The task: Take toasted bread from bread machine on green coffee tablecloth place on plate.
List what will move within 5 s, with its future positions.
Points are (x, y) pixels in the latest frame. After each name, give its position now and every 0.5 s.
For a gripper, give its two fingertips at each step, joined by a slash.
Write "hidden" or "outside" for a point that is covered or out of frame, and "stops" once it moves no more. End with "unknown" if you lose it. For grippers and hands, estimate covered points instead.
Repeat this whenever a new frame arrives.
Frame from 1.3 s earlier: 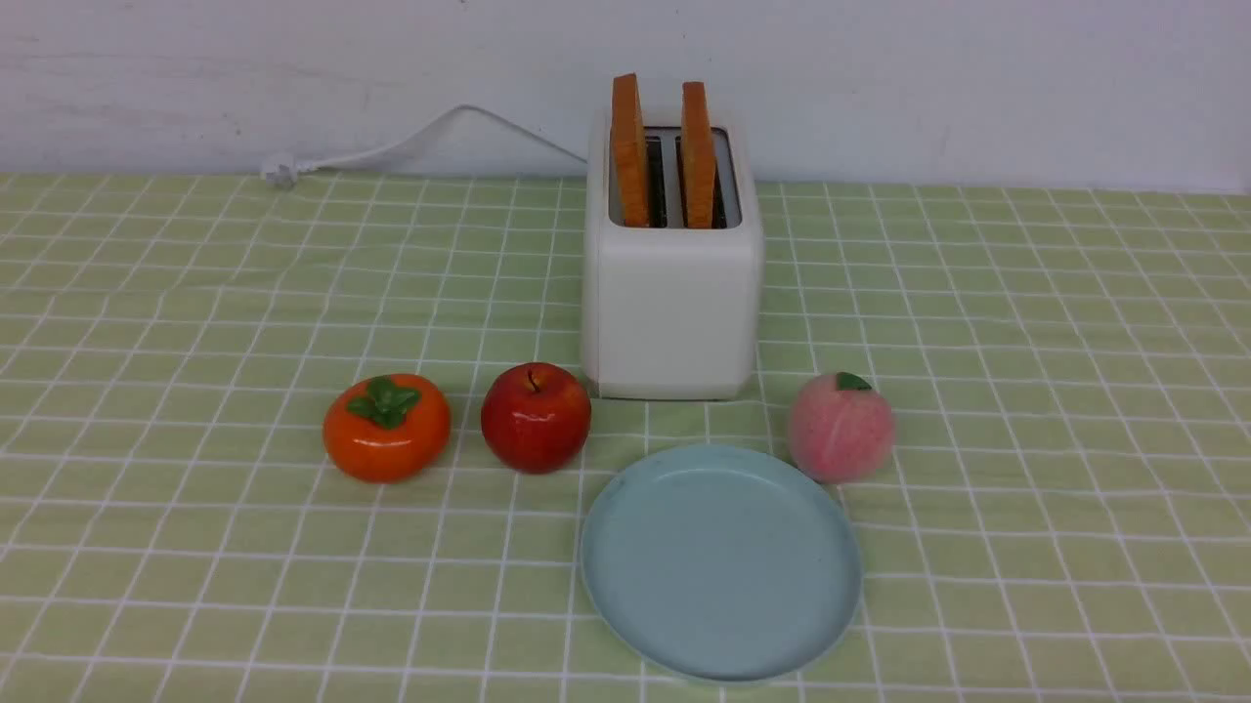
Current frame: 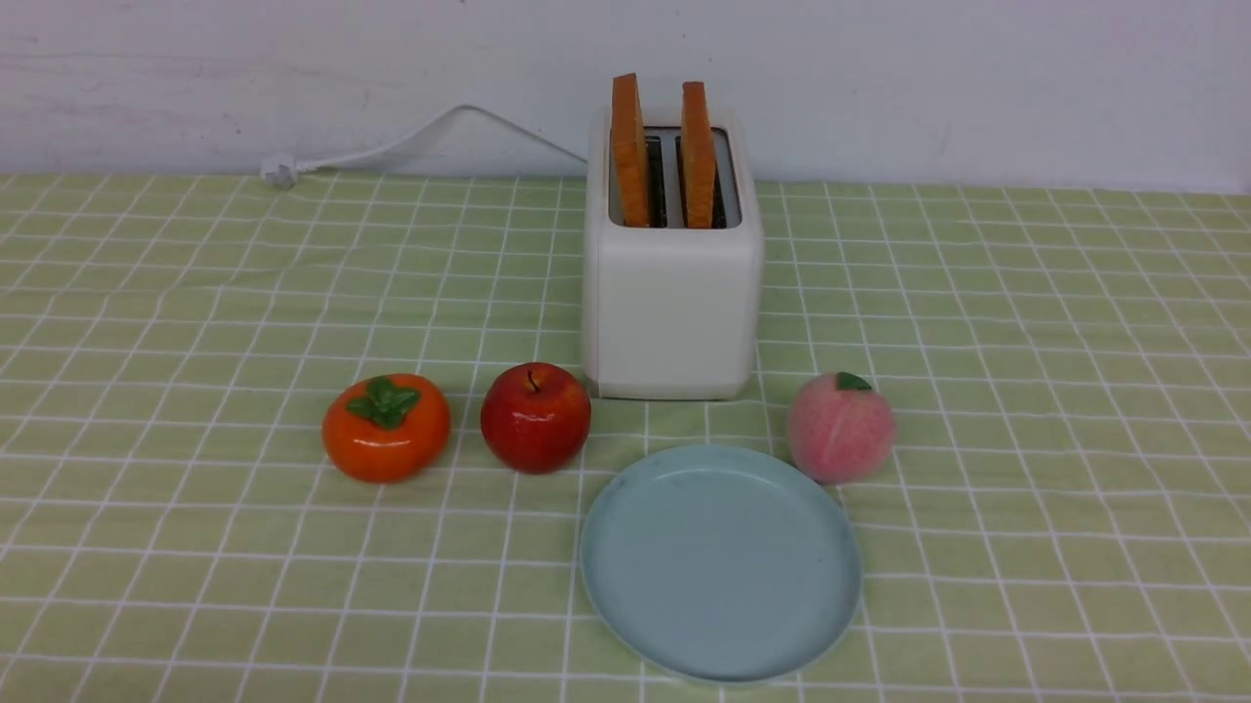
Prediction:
robot's left gripper: outside outside (204, 347)/(204, 347) (475, 236)/(475, 236) (611, 174)/(618, 175) (607, 121)/(677, 126) (620, 103)/(673, 105) (638, 100)/(638, 100) (609, 83)/(655, 80) (603, 107)/(665, 105) (626, 131)/(644, 131)
robot's right gripper: outside outside outside (1212, 524)/(1224, 522) outside outside outside outside outside outside outside

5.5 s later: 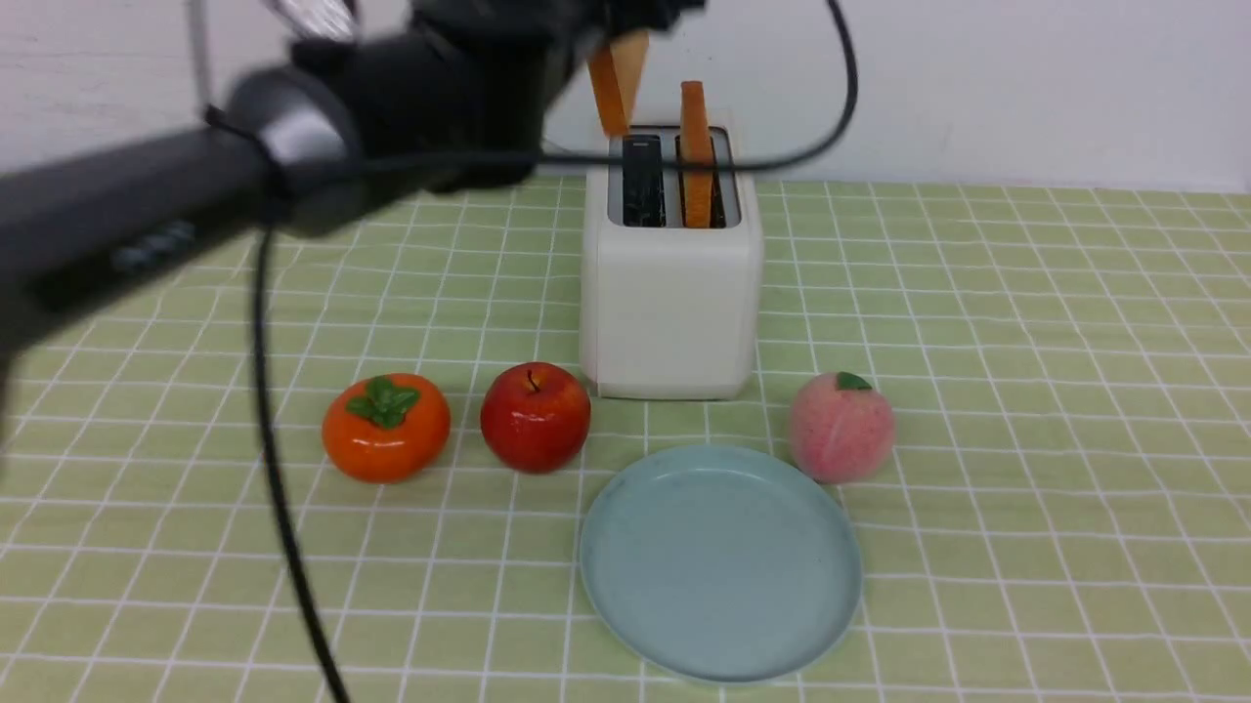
toast slice: (618, 51) (588, 133) (618, 294) (677, 470) (694, 488) (696, 476) (704, 502) (713, 517) (726, 543) (740, 568) (745, 578)
robot's left gripper: outside outside (674, 390)/(698, 400) (670, 394)/(692, 404) (707, 429)/(726, 439) (707, 423)/(724, 434) (697, 441)/(758, 474) (707, 450)/(777, 486) (712, 428)/(784, 464) (737, 349)/(822, 379) (628, 294)/(628, 294)
robot's right gripper: outside outside outside outside outside outside outside outside outside outside (1222, 524)/(1228, 521)

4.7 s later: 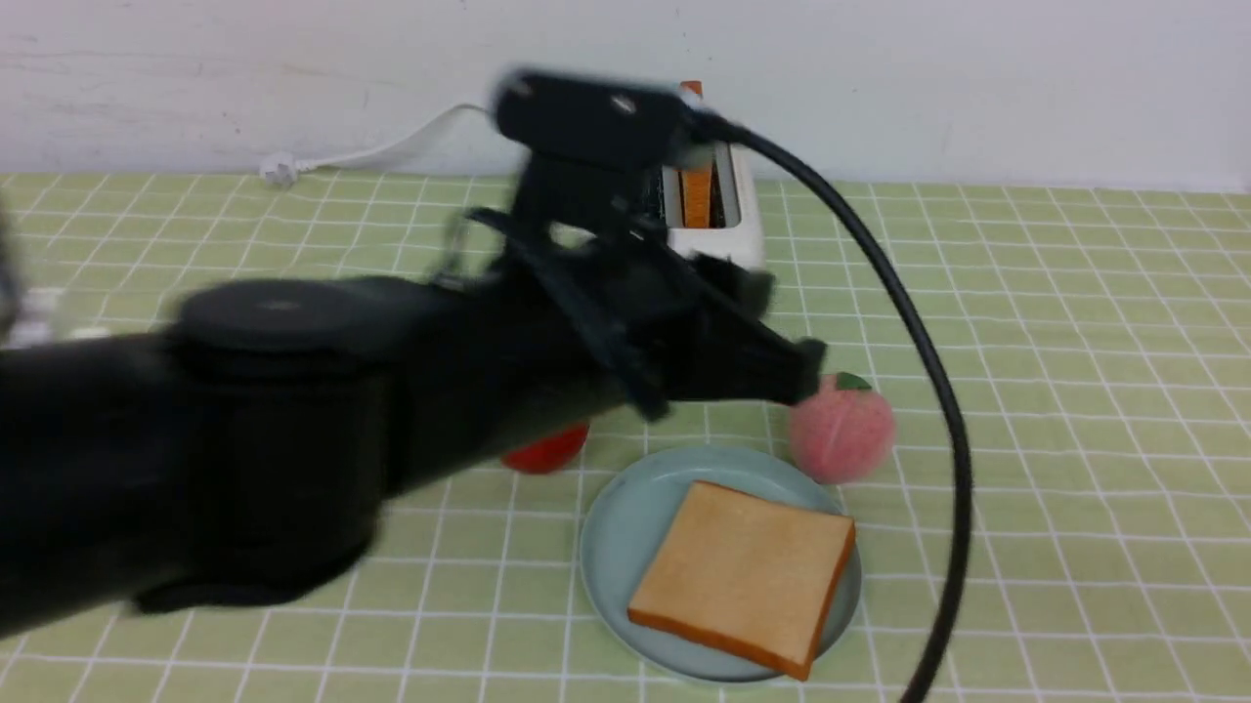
toast slice: (698, 168) (698, 168) (698, 168) (698, 168) (704, 168) (729, 87) (774, 284) (684, 519) (678, 532) (677, 560) (674, 568)
robot's left gripper: (733, 289)/(768, 299) (525, 350)/(525, 350) (266, 497)/(266, 497) (278, 536)/(278, 536) (278, 536)/(278, 536) (277, 535)/(277, 535) (273, 530)/(273, 530) (272, 529)/(273, 530) (270, 527)/(272, 529) (269, 526)/(272, 529) (235, 495)/(238, 498)
robot's right gripper: outside (1125, 473)/(1131, 470) (926, 289)/(933, 286) (682, 152)/(731, 153) (671, 156)/(728, 150) (704, 112)/(721, 111) (921, 97)/(944, 91) (674, 476)/(689, 476) (698, 486)/(723, 490) (733, 433)/(758, 436) (810, 400)/(839, 397)

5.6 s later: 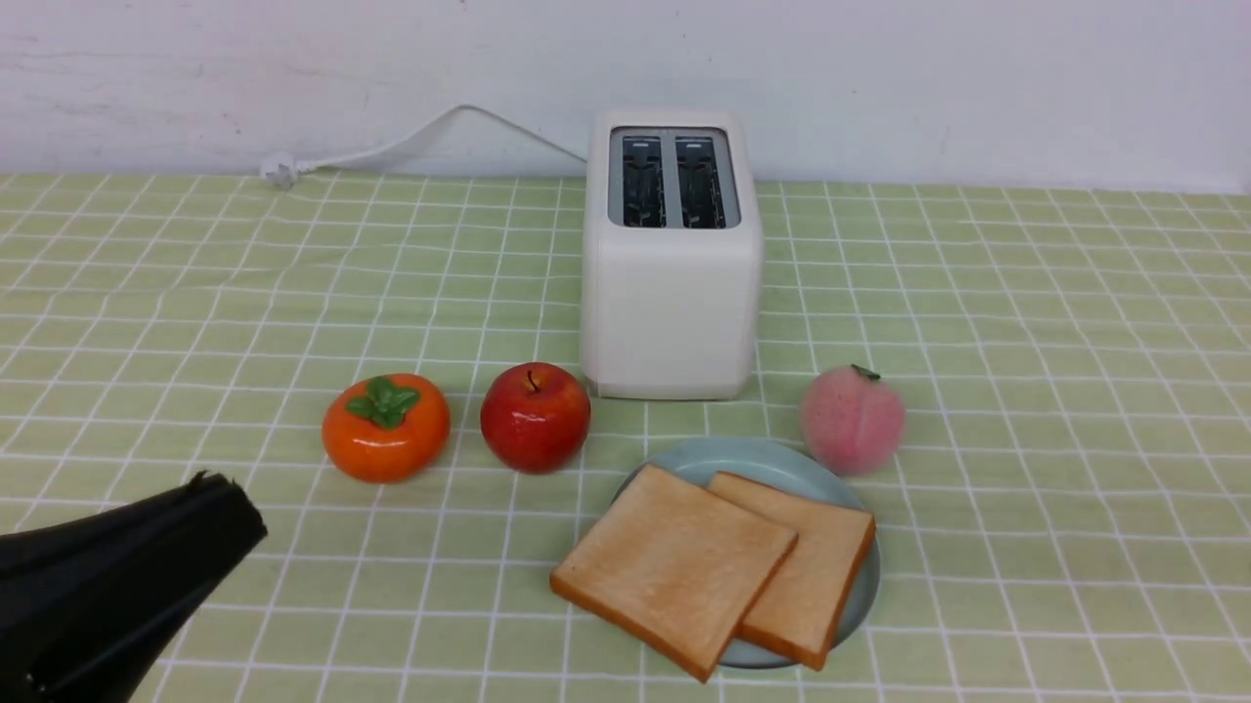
robot's left gripper: (242, 501)/(242, 501) (236, 496)/(236, 496) (234, 495)/(234, 495) (234, 495)/(234, 495) (234, 496)/(235, 496) (233, 495)/(236, 497) (248, 502)/(251, 505) (331, 679)/(331, 679) (94, 619)/(94, 619) outside outside

